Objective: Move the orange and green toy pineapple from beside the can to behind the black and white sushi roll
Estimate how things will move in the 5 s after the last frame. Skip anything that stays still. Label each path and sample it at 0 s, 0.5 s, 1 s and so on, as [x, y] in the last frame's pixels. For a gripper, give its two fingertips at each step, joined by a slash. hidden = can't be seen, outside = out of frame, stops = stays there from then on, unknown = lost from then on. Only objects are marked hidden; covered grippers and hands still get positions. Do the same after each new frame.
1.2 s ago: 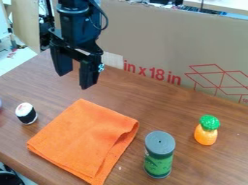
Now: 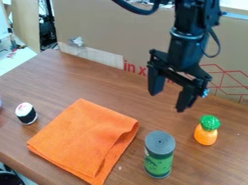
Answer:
orange and green toy pineapple: [207, 131] [207, 131] [207, 131] [207, 131] [207, 131] [207, 122] [179, 96] [113, 67] [61, 68] [43, 82] [48, 86]
black robot gripper: [155, 93]/[181, 111] [176, 108]/[202, 129] [184, 115]/[209, 136] [188, 120]/[212, 140] [192, 126]/[211, 142] [189, 120]/[207, 133] [161, 99]/[177, 107] [98, 72]/[114, 77] [47, 72]/[62, 75] [30, 85]/[44, 88] [34, 89]/[49, 92]

